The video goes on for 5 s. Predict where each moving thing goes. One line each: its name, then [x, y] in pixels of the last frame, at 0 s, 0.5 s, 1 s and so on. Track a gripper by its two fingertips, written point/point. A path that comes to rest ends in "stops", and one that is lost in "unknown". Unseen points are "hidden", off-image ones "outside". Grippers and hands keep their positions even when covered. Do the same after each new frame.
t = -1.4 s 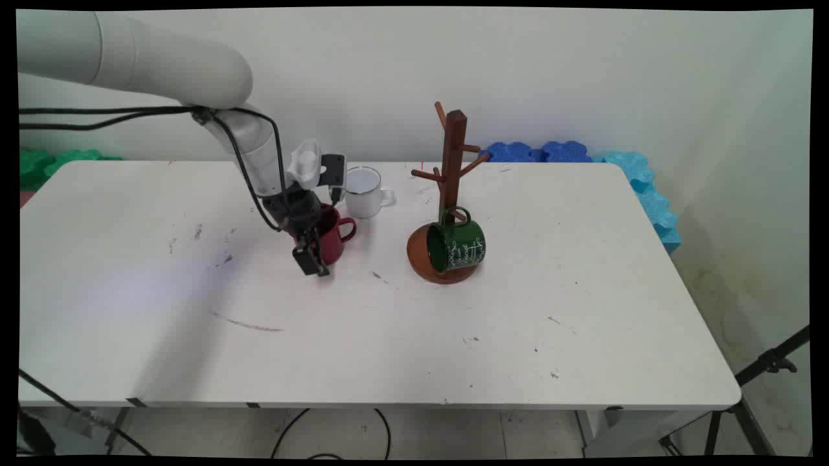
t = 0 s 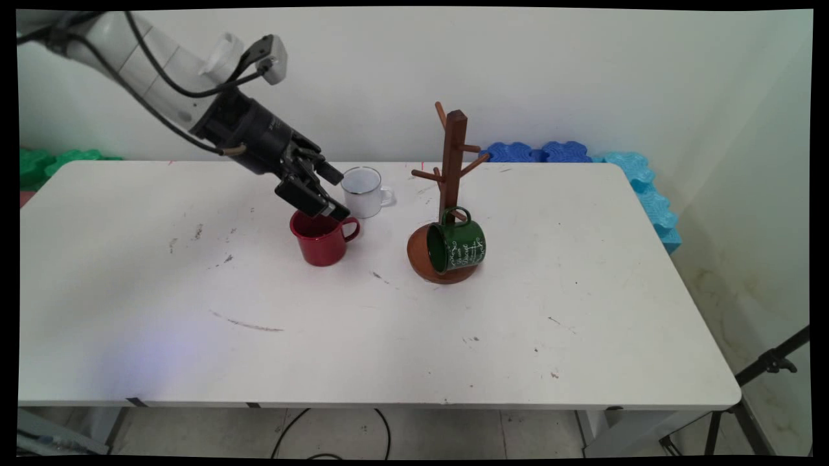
green patterned mug: [457, 243] [457, 243] [457, 243] [457, 243] [457, 243] [457, 243] [457, 243] [458, 240] [463, 239] [471, 244] [474, 250]
black robot gripper: [345, 215]/[339, 177] [373, 231]/[359, 198] [406, 237]/[386, 211] [436, 247]/[417, 226] [455, 258]/[438, 236] [469, 263]/[456, 244] [478, 260]/[470, 249] [482, 254]/[476, 249] [486, 254]/[481, 249] [493, 259]/[489, 253] [495, 267]/[491, 261]

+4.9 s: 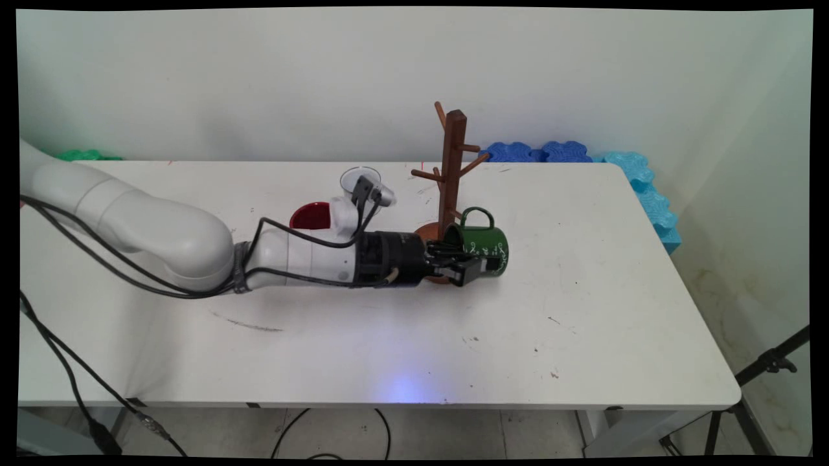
green patterned mug: [477, 247] [462, 261] [433, 240] [403, 218] [372, 201] [335, 202] [304, 217] [287, 235] [300, 252] [312, 269] [326, 282]
black robot gripper: [499, 264]/[495, 258] [483, 279]/[479, 271] [455, 259]/[452, 251] [423, 240]/[421, 232] [389, 227]/[388, 218] [345, 231]/[346, 222] [305, 246]/[308, 239] [279, 263]/[283, 256] [295, 278]/[297, 271] [310, 294]/[311, 286] [323, 305]/[325, 298]

